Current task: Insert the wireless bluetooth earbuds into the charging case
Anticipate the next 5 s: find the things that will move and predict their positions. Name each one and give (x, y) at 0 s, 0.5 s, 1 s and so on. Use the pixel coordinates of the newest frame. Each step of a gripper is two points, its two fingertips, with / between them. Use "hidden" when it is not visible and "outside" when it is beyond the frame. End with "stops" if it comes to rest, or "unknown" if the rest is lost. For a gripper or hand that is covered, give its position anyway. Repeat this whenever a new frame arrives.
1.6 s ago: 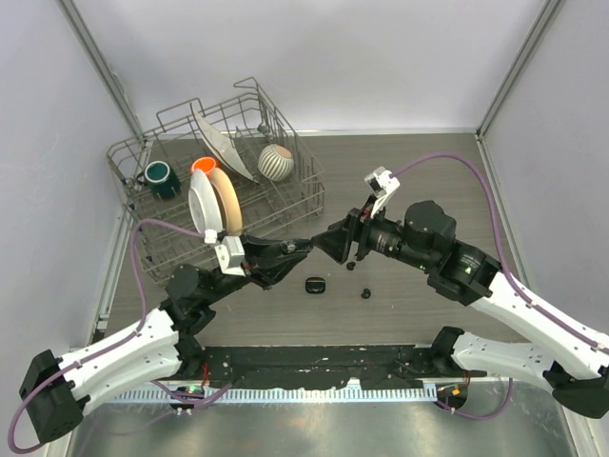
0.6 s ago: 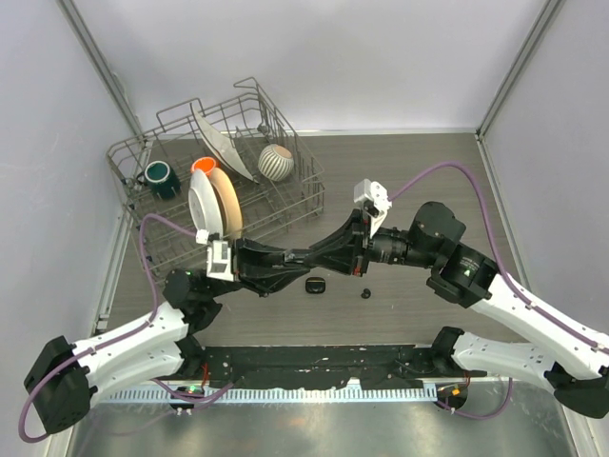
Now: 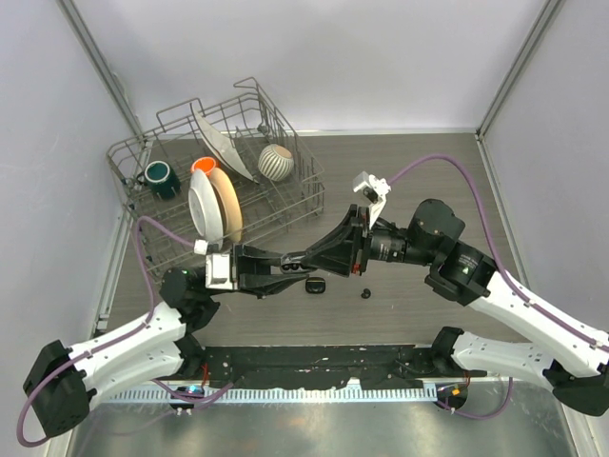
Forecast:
open black charging case: (296, 262) (298, 271) (301, 281) (300, 273) (302, 261) (301, 257) (300, 260) (299, 263) stops
robot's left gripper: (307, 262)/(308, 274) (306, 262)/(308, 275) (308, 275)/(308, 288) (308, 264)/(309, 276) (307, 251)/(310, 262) (308, 255)/(310, 267) (307, 259)/(309, 271) (306, 262)/(308, 274) (306, 263)/(308, 275) (307, 270)/(308, 282) (305, 277)/(305, 290)
robot's right gripper: (302, 255)/(304, 248) (300, 251)/(302, 245) (301, 234)/(309, 229) (306, 248)/(318, 232) (308, 264)/(325, 240) (307, 261)/(326, 237) (305, 263)/(324, 239) (303, 265)/(321, 241) (302, 265)/(320, 242) (300, 260)/(318, 237) (302, 241)/(328, 224)

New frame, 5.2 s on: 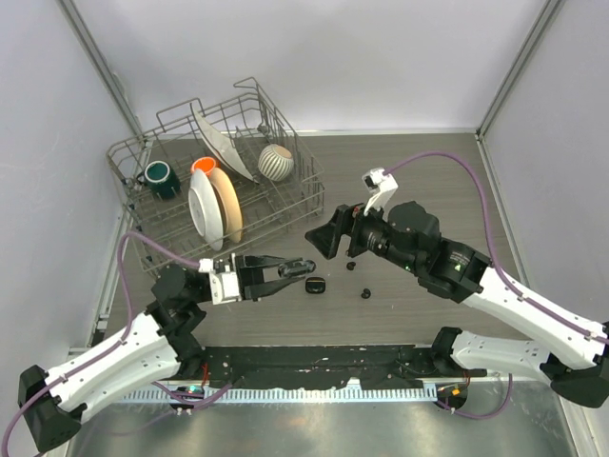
open black charging case: (297, 268) (295, 259) (294, 251) (293, 248) (292, 246) (289, 248) (287, 250) (297, 241) (308, 231) stops
robot's left gripper: (302, 262)/(304, 275) (302, 246)/(306, 257) (301, 242)/(306, 253) (302, 238)/(307, 250) (302, 238)/(306, 249) (301, 237)/(306, 248) (290, 217)/(310, 257) (287, 212)/(309, 253) (299, 217)/(314, 247) (302, 218)/(312, 240) (310, 227)/(313, 236)
robot's right gripper: (308, 233)/(335, 224) (296, 236)/(314, 232) (290, 246)/(302, 241) (295, 245)/(301, 241) (294, 244)/(299, 241) (294, 243)/(298, 240) (291, 245)/(293, 244) (313, 222)/(309, 226) stops

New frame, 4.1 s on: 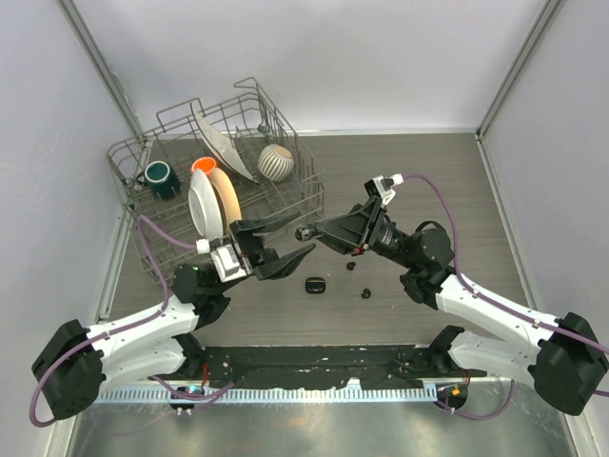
robot's left gripper: (300, 215)/(314, 244) (306, 221)/(313, 238) (310, 227)/(313, 237) (310, 227)/(314, 238) (311, 228)/(315, 239) (309, 223)/(317, 245) (311, 228)/(315, 240) stops

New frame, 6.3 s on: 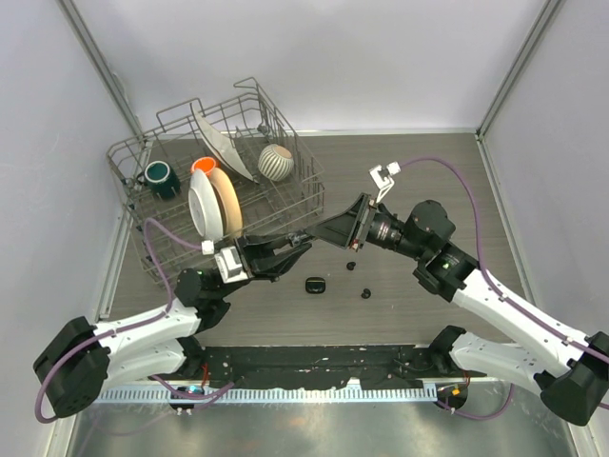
robot's right gripper: (308, 228)/(313, 227) (321, 232)/(333, 224) (322, 236)/(336, 223) (319, 239)/(334, 228) (318, 239)/(333, 229) (318, 238)/(333, 229) (319, 237)/(334, 228) (318, 236)/(333, 227) (309, 240)/(322, 232) (305, 235)/(310, 231) (303, 238)/(307, 236)

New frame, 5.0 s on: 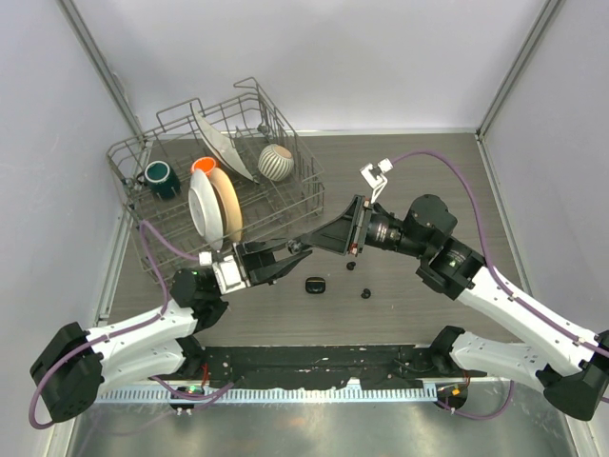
robot's right gripper: (303, 238)/(307, 236) (304, 237)/(307, 236) (306, 239)/(308, 239) (307, 238)/(308, 238) (309, 238)/(309, 239) (312, 235)/(310, 237) (314, 235)/(310, 236) (312, 233)/(309, 235) (313, 234)/(309, 235) (314, 234)/(310, 236) (324, 227)/(333, 223)

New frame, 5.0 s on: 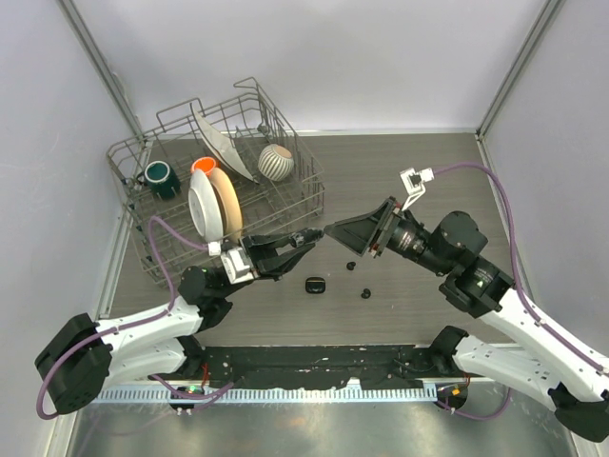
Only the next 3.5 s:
robot's left gripper: (308, 231)/(312, 241) (308, 230)/(312, 240) (309, 230)/(314, 239) (312, 229)/(316, 239) (313, 230)/(317, 240) (313, 231)/(317, 242) (317, 240)/(319, 251) (320, 246)/(322, 257)

